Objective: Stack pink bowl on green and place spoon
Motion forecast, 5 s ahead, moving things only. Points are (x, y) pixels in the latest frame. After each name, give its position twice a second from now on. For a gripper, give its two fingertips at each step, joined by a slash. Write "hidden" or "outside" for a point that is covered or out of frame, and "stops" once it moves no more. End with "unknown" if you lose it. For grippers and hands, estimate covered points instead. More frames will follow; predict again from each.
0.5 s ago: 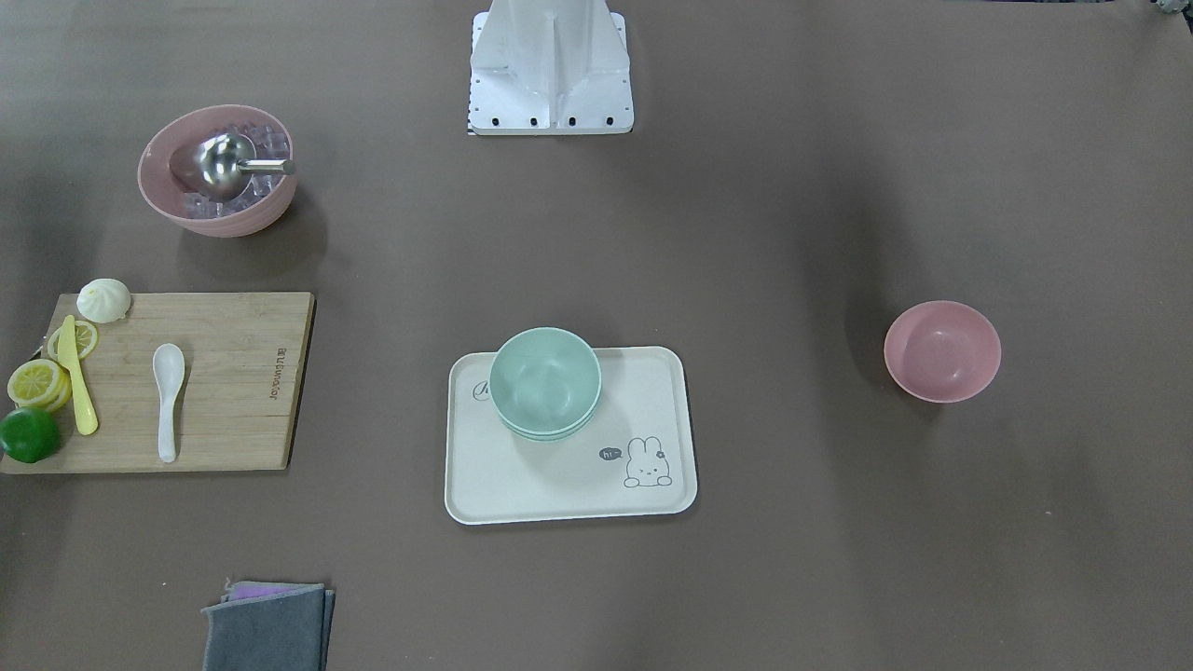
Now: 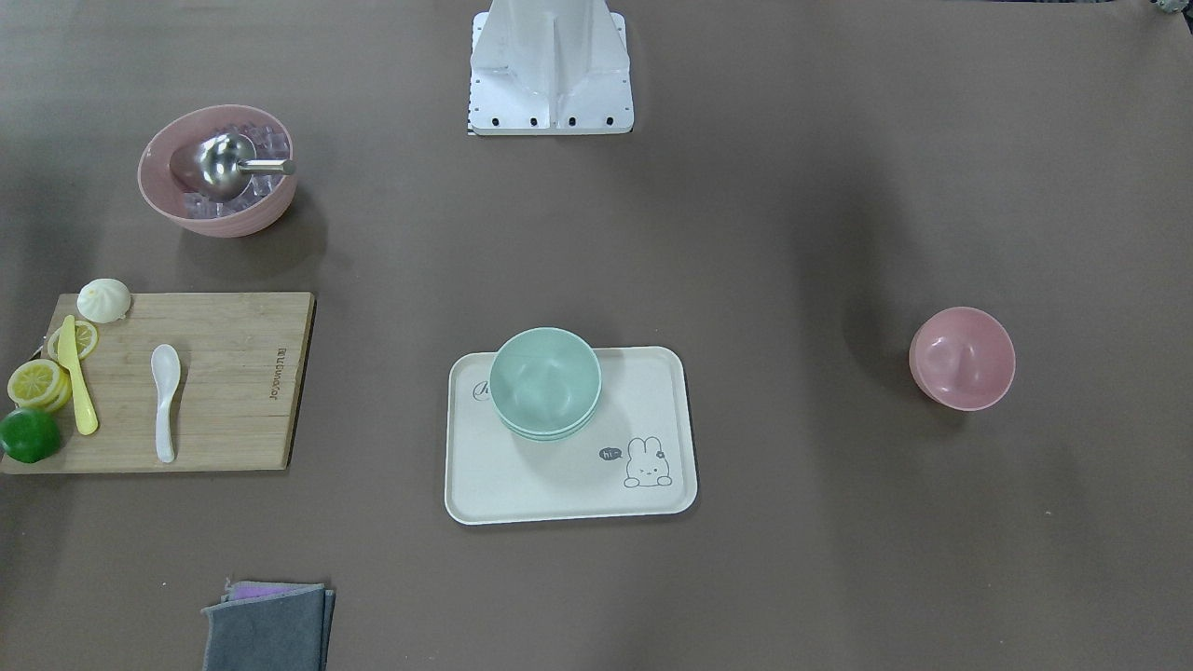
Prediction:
small pink bowl: (962, 358) (961, 354) (959, 351) (958, 349) (958, 349) (950, 348) (928, 347) (866, 354) (759, 370) (651, 373) (575, 367)
robot's left gripper: outside outside outside/(1189, 294) (1149, 324)/(1083, 317) (1083, 343)/(1019, 335) (1042, 349)/(989, 341) (991, 353)/(982, 352) (938, 366)/(936, 366) (834, 381)/(831, 381) (694, 372)/(691, 372) (632, 365)/(629, 365)
robot's right gripper: outside outside outside outside outside outside outside (8, 370)/outside (99, 399)/(22, 413) (167, 397)/(95, 409) (190, 403)/(119, 414)

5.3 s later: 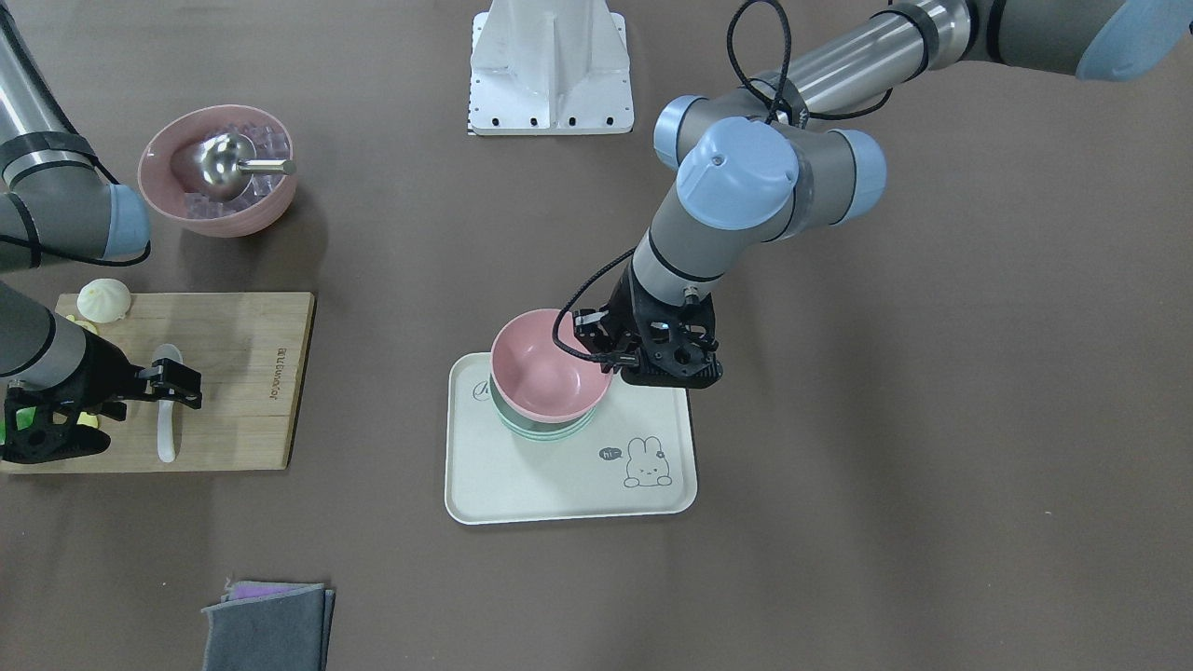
white spoon: (166, 397) (166, 397) (171, 399) (277, 394) (404, 389) (491, 388) (513, 395) (524, 399) stops
robot's left gripper: (609, 367)/(606, 367) (596, 369)/(591, 369) (630, 368)/(563, 362) (717, 363)/(648, 354) (882, 353)/(816, 336) (914, 353)/(848, 335) (916, 355)/(850, 338) (977, 366)/(909, 350) (1105, 343)/(1034, 326) (1176, 307)/(1105, 297) (1186, 302)/(1116, 294)
robot's right gripper: (196, 402)/(126, 413) (196, 404)/(135, 412) (183, 411)/(168, 414) (226, 435)/(213, 436) (404, 427)/(391, 426) (513, 403)/(501, 401) (529, 407)/(494, 401) (364, 428)/(295, 422) (61, 429)/outside outside outside

